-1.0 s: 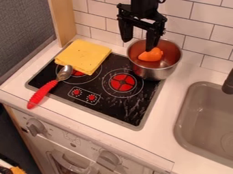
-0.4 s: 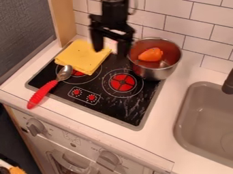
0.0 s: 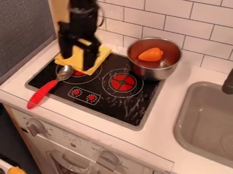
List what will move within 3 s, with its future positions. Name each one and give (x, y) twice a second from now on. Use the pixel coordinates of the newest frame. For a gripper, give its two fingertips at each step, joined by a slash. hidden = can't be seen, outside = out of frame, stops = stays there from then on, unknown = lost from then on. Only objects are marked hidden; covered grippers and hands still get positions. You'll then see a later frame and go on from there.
spoon with red handle: (50, 86) (50, 86) (53, 85) (56, 85) (69, 89) (85, 95) (101, 101)
black robot gripper: (66, 58)/(87, 70) (44, 80)/(61, 92) (41, 87)/(55, 96) (37, 94)/(49, 101) (50, 97)/(65, 105) (66, 99)/(86, 108) (83, 101)/(107, 112)

